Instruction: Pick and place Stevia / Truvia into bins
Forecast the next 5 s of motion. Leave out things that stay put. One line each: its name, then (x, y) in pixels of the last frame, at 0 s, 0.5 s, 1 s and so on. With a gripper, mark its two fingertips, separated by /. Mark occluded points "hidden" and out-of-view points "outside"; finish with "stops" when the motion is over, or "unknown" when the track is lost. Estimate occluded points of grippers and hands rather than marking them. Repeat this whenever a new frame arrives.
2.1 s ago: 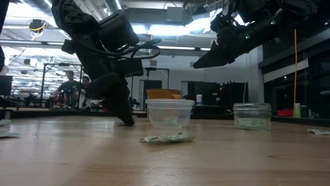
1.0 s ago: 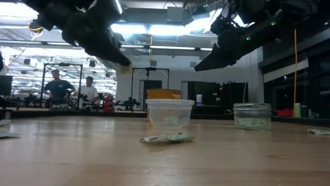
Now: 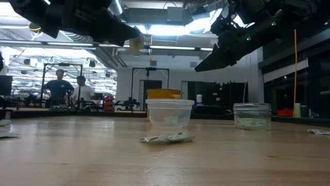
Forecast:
small sweetener packet: (136, 43) (161, 58) (175, 85) (174, 94) (177, 104) (181, 112) (184, 119) stops
robot's left gripper: (140, 35)/(140, 34) (166, 51)/(166, 51) (182, 79)/(182, 79) (180, 85)/(180, 85) (176, 95)/(176, 95) (177, 95)/(176, 95) (177, 91)/(177, 92) (166, 73)/(165, 72) (148, 35)/(147, 32) (159, 31)/(159, 31) (169, 56)/(169, 56)
robot's right gripper: (196, 72)/(196, 72) (196, 72)/(196, 72) (196, 72)/(196, 72) (196, 72)/(196, 72) (196, 72)/(196, 72) (196, 72)/(196, 72) (196, 72)/(196, 72) (195, 71)/(195, 71) (190, 49)/(190, 49) (196, 38)/(195, 39) (214, 26)/(213, 27)

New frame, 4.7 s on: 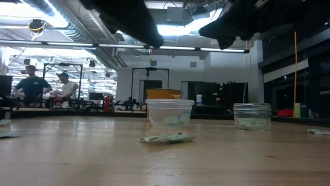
crinkled green-and-white sweetener packet: (168, 138) (168, 138) (168, 138) (168, 138) (168, 138) (166, 136) (163, 135) (142, 136) (151, 82) (158, 60) (162, 48)
robot's left gripper: (160, 45)/(160, 44) (162, 71)/(162, 71) (159, 76)/(160, 76) (151, 69)/(157, 61) (150, 113)/(160, 109) (151, 140)/(162, 141) (139, 148)/(140, 149) (132, 132)/(132, 132) (140, 80)/(140, 80) (151, 65)/(151, 65) (155, 49)/(155, 49)
robot's right gripper: (201, 35)/(200, 36) (220, 27)/(219, 28) (221, 25)/(220, 27) (221, 25)/(220, 27) (221, 25)/(220, 27) (221, 25)/(220, 26) (221, 25)/(220, 27) (221, 25)/(220, 27) (222, 28)/(221, 29) (221, 34)/(221, 36) (230, 26)/(228, 28)

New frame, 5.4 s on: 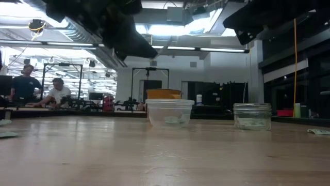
crinkled green-and-white sweetener packet: (162, 50) (167, 61) (171, 71) (173, 97) (171, 119) stops
robot's left gripper: (157, 56)/(157, 56) (162, 66)/(162, 66) (166, 71)/(166, 71) (167, 95)/(167, 95) (169, 95)/(169, 95) (169, 64)/(169, 64) (160, 34)/(160, 34) (134, 43)/(134, 43) (131, 48)/(131, 48) stops
robot's right gripper: (227, 26)/(226, 28) (224, 30)/(223, 31) (216, 38)/(216, 39) (218, 43)/(217, 44) (219, 45)/(218, 46) (220, 44)/(219, 45) (250, 43)/(250, 43) (289, 51)/(289, 51) (314, 87)/(314, 87) (313, 94)/(314, 93) (321, 126)/(325, 123)

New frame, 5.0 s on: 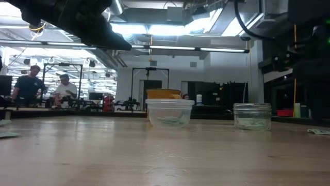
white printed sweetener packet: (320, 132) (321, 131) (321, 131) (322, 126) (313, 106) (285, 78) (256, 51) (249, 50) (252, 61) (254, 80) (255, 102)
robot's right gripper: (321, 126)/(325, 123) (315, 141)/(321, 139) (319, 144)/(322, 143) (329, 132)/(329, 132) (312, 106)/(312, 106) (265, 54)/(265, 54) (250, 41)/(250, 41) (249, 44)/(249, 44) (251, 60)/(251, 60) (252, 77)/(252, 77) (253, 103)/(253, 103)

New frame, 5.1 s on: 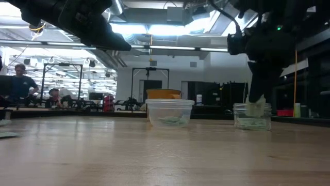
white printed sweetener packet: (255, 106) (254, 109) (252, 112) (251, 116) stops
robot's left gripper: (131, 48)/(131, 48) (131, 49)/(131, 49) (131, 49)/(131, 49) (131, 48)/(131, 48) (131, 47)/(131, 47) (131, 47)/(131, 47) (116, 70)/(115, 65) (75, 81)/(74, 74) (17, 81)/(16, 78) (10, 96)/(6, 96) (8, 114)/outside
robot's right gripper: (253, 106)/(253, 106) (250, 114)/(250, 114) (246, 113)/(247, 112) (229, 72)/(229, 74) (224, 68)/(224, 67) (192, 60)/(192, 60) (186, 65)/(186, 65) (178, 58)/(178, 58) (174, 56)/(174, 56) stops

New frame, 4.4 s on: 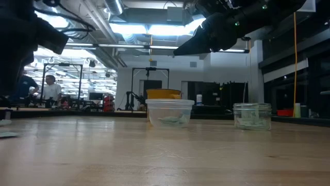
pale green sweetener packet: (3, 122) (3, 122) (3, 122) hidden (6, 114) (33, 90) (89, 58) (134, 29) (152, 45) (164, 72) (175, 99)
robot's left gripper: (10, 92)/(8, 91) (7, 110)/outside (4, 122)/outside outside outside (39, 90)/(38, 90) (100, 46)/(100, 46) (136, 29)/(136, 29) (174, 52)/(174, 52) (178, 76)/(178, 76) (177, 92)/(177, 91)
robot's right gripper: (174, 56)/(174, 56) (174, 56)/(174, 56) (174, 56)/(174, 56) (174, 56)/(174, 56) (174, 56)/(174, 56) (174, 56)/(174, 56) (177, 61)/(177, 61) (188, 55)/(188, 55) (206, 40)/(205, 41) (209, 45)/(208, 46) (209, 46)/(208, 46)

